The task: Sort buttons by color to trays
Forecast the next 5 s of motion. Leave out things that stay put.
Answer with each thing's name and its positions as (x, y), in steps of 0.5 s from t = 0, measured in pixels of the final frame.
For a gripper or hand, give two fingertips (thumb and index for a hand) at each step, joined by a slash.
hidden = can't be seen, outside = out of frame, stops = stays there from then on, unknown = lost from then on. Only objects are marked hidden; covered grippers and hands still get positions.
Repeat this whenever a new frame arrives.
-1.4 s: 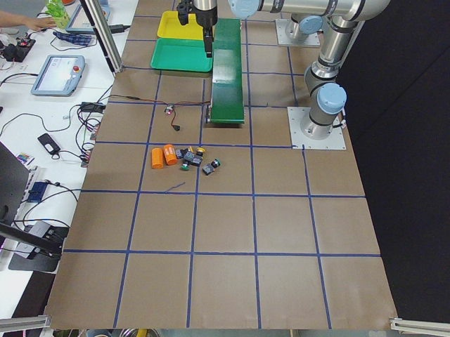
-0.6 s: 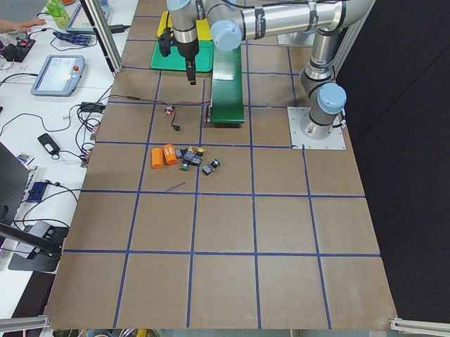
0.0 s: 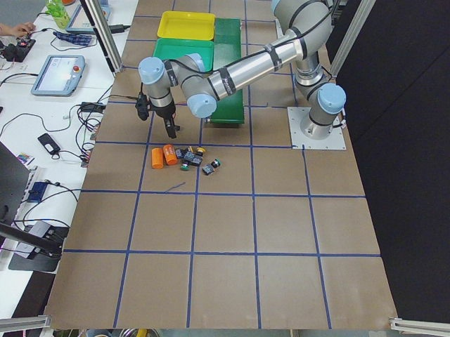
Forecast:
orange cylinder with white print: (169, 154) (170, 154) (170, 154) (171, 154) (171, 152) (171, 150) (172, 146) (196, 115) (217, 95) (228, 96) (228, 95)
person's hand: (30, 32)/(35, 27) (25, 35)/(31, 29) (20, 37)/(26, 31) (15, 40)/(22, 33) (15, 41)/(22, 34) (16, 41)/(23, 34) (18, 41)/(24, 34) (18, 39)/(25, 34) (19, 37)/(26, 33) (20, 36)/(27, 33) outside
robot's left gripper: (174, 137)/(172, 120) (171, 154)/(169, 138) (168, 160)/(167, 144) (168, 161)/(167, 144) (170, 162)/(168, 146) (172, 162)/(170, 146) (172, 154)/(171, 139) (194, 115)/(194, 100) (220, 100)/(222, 86) (228, 103)/(230, 89) (220, 100)/(222, 86)

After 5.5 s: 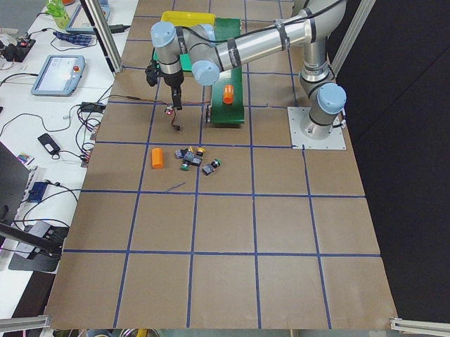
orange cylinder with white print: (228, 94) (228, 92) (228, 89) (228, 88) hidden hidden hidden (228, 78) (228, 76) (229, 73) (229, 71)
plain orange cylinder: (157, 158) (157, 158) (157, 158) (159, 154) (161, 145) (164, 136) (184, 118) (215, 93) (225, 97) hidden hidden
robot's left gripper: (181, 109)/(180, 94) (159, 148)/(159, 132) (155, 163)/(155, 146) (156, 164)/(156, 147) (159, 166)/(159, 149) (161, 160)/(162, 144) (186, 114)/(189, 100) (217, 99)/(220, 86) (228, 105)/(228, 93) (225, 104)/(226, 91) (206, 114)/(209, 99)

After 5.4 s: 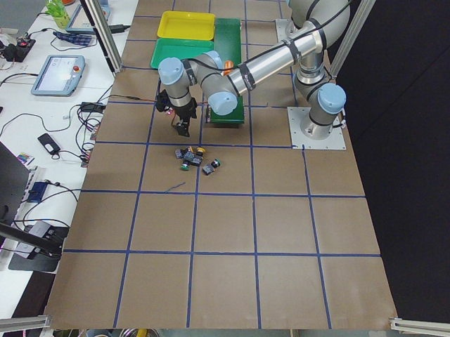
orange cylinder with white print: (229, 69) (229, 67) (229, 65) (229, 63) (229, 61) (229, 59) (229, 57) (229, 56) hidden hidden hidden
plain orange cylinder: hidden hidden hidden (227, 88) (227, 86) (227, 84) (227, 81) (227, 79) (227, 77) (227, 75) (227, 72)
green push button: (187, 161) (187, 161) (187, 161) (187, 161) (187, 160) (188, 160) (188, 160) (192, 151) (201, 133) (209, 114) (220, 101)
robot's left gripper: (188, 136)/(195, 119) (178, 160)/(187, 142) (177, 168)/(186, 151) (183, 167)/(191, 149) (184, 167)/(191, 149) (183, 167)/(190, 149) (186, 167)/(193, 149) (188, 168)/(193, 153) (189, 149)/(194, 134) (212, 119)/(213, 104) (232, 102)/(229, 89)

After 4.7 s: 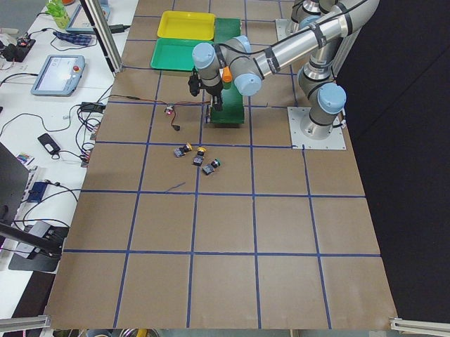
orange cylinder with white print: hidden hidden (229, 46) (229, 44) (229, 42) (229, 40) (229, 38) (229, 36) (229, 33) (229, 32) (229, 30)
plain orange cylinder: (227, 74) (227, 71) (227, 69) hidden hidden (227, 62) (227, 60) (227, 57) (227, 55) (227, 53) hidden
green push button: (217, 103) (222, 100) (226, 98) (226, 95) (226, 93) (226, 90) (226, 88) (226, 85) (226, 83) hidden hidden
yellow push button: (183, 150) (183, 150) (183, 150) (183, 150) (183, 150) (183, 150) (183, 150) (183, 150) (183, 149) (191, 130) (204, 114)
robot's left gripper: (221, 109)/(220, 95) (233, 103)/(230, 90) (225, 103)/(223, 88) (202, 112)/(205, 96) (176, 133)/(187, 119) (174, 149)/(190, 138) (176, 153)/(192, 143) (176, 155)/(191, 145) (179, 155)/(190, 146) (188, 144)/(196, 131) (210, 112)/(212, 98)

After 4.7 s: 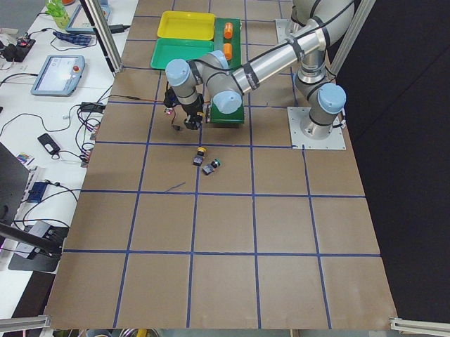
orange cylinder with white print: (229, 31) (229, 29) (229, 27) (229, 26) (229, 24) (229, 22) (229, 20) (229, 18) (229, 16) (232, 15) (234, 14)
plain orange cylinder: (227, 52) hidden hidden hidden hidden (227, 41) (227, 40) (227, 38) (227, 36) stops
green push button: hidden hidden hidden hidden hidden (226, 67) (226, 66) (226, 64) (226, 62) (226, 60) (226, 57)
yellow push button: (195, 120) (209, 110) (223, 100) hidden hidden hidden hidden hidden (227, 85) (227, 82) (227, 80)
robot's left gripper: (196, 130)/(201, 117) (218, 106)/(219, 92) (228, 101)/(227, 89) (227, 104)/(225, 91) (211, 103)/(209, 89) (194, 132)/(194, 117) (192, 156)/(195, 139) (196, 161)/(200, 144) stops
robot's right gripper: outside outside outside outside outside outside outside (217, 3)/outside (212, 15)/(207, 7) (217, 13)/(205, 8) (222, 15)/(208, 13)

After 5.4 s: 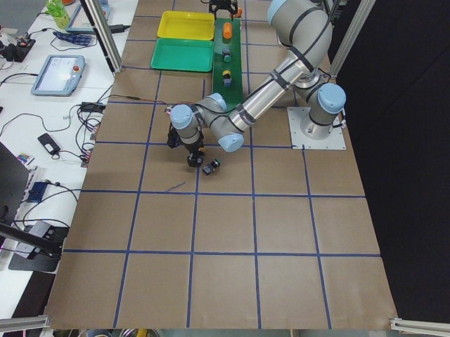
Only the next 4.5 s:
plain orange cylinder: (227, 31) (227, 29) (227, 27) (227, 24) (227, 24) (227, 23) (227, 22) (227, 20) (227, 18) hidden
green push button: (226, 55) (226, 53) (226, 52) hidden hidden (226, 46) (226, 45) (226, 43) (226, 41) (226, 39)
yellow push button: (227, 78) hidden hidden hidden hidden hidden hidden (227, 64) (227, 62) (227, 59)
yellow push button: (198, 157) (202, 136) (209, 113) (223, 93) (224, 93) (225, 93) hidden hidden (225, 86) (225, 84)
robot's left gripper: (197, 165)/(202, 148) (199, 156)/(202, 143) (209, 117)/(211, 104) (224, 100)/(224, 88) (225, 100)/(224, 87) (211, 108)/(210, 93) (207, 136)/(212, 120) (210, 159)/(220, 143) (203, 168)/(217, 155) (203, 170)/(217, 157)
robot's right gripper: (231, 22)/(216, 21) (238, 28)/(223, 28) (237, 27)/(223, 27) (238, 28)/(223, 29) (238, 30)/(223, 30) (237, 30)/(222, 31) (237, 30)/(222, 31) (237, 30)/(222, 31) (235, 32)/(220, 32) (234, 33)/(219, 32)

